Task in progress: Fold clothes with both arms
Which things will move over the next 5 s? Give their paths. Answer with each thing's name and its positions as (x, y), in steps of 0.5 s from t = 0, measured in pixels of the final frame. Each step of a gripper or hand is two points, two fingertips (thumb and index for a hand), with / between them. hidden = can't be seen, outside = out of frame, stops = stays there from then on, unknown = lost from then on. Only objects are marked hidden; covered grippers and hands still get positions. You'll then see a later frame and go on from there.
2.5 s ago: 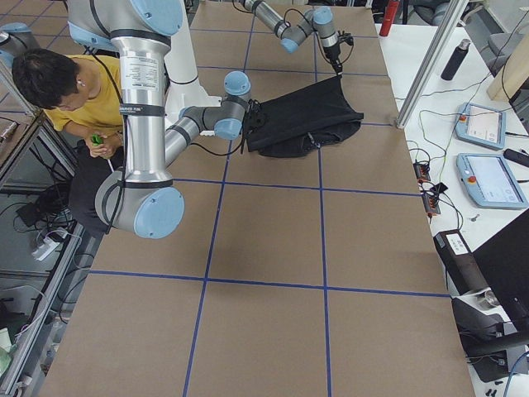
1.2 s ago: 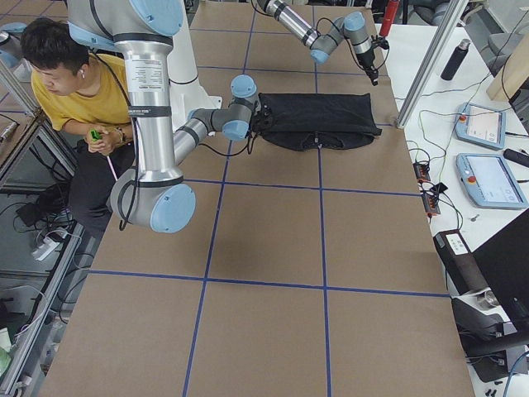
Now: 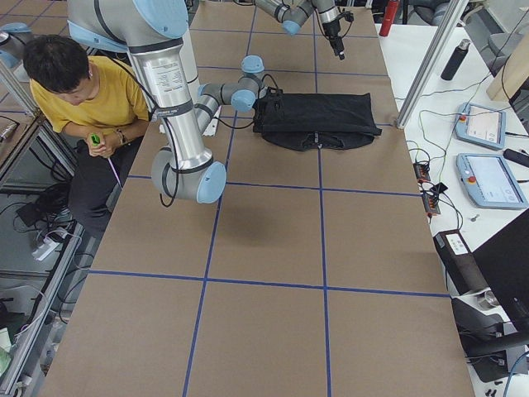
black shirt: (317, 119) (317, 119) (317, 119) (314, 120) (308, 123) stops
robot's right gripper: (263, 115)/(260, 129) (257, 120)/(258, 131) (259, 128)/(259, 128) (259, 130)/(259, 130) (247, 136)/(247, 136) (247, 130)/(246, 138) (256, 124)/(246, 137) (261, 131)/(249, 142) (264, 135)/(253, 145) (263, 138)/(254, 147) (261, 141)/(259, 142)

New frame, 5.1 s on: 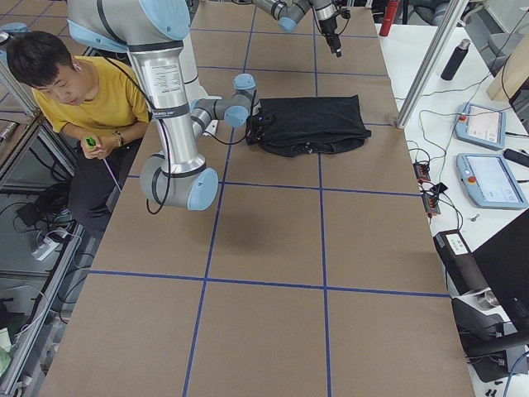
hand on the left: (95, 138)/(95, 147) (95, 137)/(96, 146) (96, 136)/(97, 144) (100, 135)/(100, 143) (101, 133)/(102, 141) (103, 131)/(103, 139) (104, 126)/(104, 133) stops
robot's left gripper: (333, 54)/(338, 58) (332, 53)/(337, 57) (306, 63)/(313, 64) (268, 85)/(276, 86) (246, 95)/(254, 98) (245, 99)/(250, 101) (247, 101)/(247, 101) (244, 91)/(244, 91) (250, 75)/(250, 75) (290, 70)/(290, 70) (321, 74)/(321, 74)
robot's right gripper: (261, 141)/(261, 141) (262, 137)/(262, 138) (260, 134)/(259, 135) (257, 133)/(257, 134) (257, 133)/(256, 133) (256, 133)/(256, 133) (256, 133)/(256, 133) (250, 128)/(249, 129) (248, 119)/(248, 120) (279, 121)/(279, 121) (322, 123)/(321, 123)

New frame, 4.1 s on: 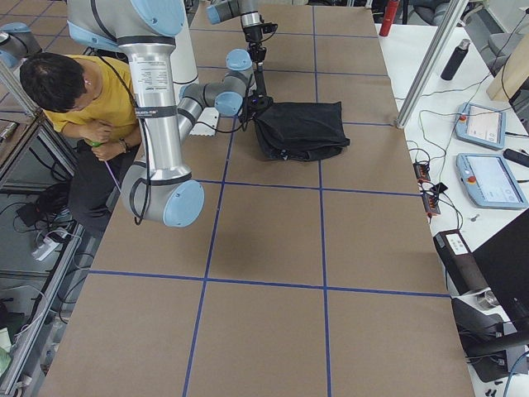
black shirt: (298, 127) (308, 128) (316, 130) (319, 131) stops
robot's left gripper: (260, 73)/(260, 73) (299, 71)/(299, 71) (329, 76)/(329, 76) (346, 74)/(355, 76) (347, 71)/(357, 73) (351, 61)/(360, 63) (350, 57)/(358, 60) (350, 55)/(358, 58) (349, 52)/(358, 54) stops
robot's right gripper: (254, 119)/(253, 120) (290, 121)/(290, 122) (332, 125)/(331, 126) (352, 122)/(345, 130) (351, 110)/(339, 123) (327, 106)/(323, 111) (323, 118)/(323, 118) (340, 129)/(340, 129) (359, 129)/(359, 129) (352, 109)/(352, 109) (333, 100)/(333, 100)

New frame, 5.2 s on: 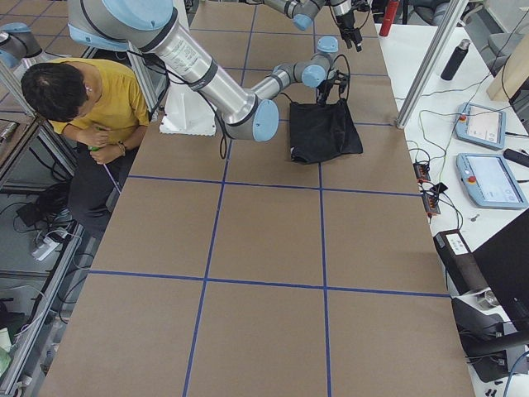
robot's left gripper: (350, 49)/(358, 52) (350, 49)/(358, 52) (350, 48)/(358, 51) (349, 45)/(356, 48) (341, 27)/(342, 33) (334, 5)/(331, 13) outside/(319, 4) outside/(312, 5) outside/(308, 5) stops
robot's right gripper: (322, 107)/(322, 107) (330, 112)/(330, 112) (349, 110)/(349, 110) (356, 99)/(356, 99) (362, 111)/(362, 111) (338, 179)/(338, 181) (317, 221)/(317, 224) (301, 230)/(305, 250) (298, 228)/(303, 255) stops

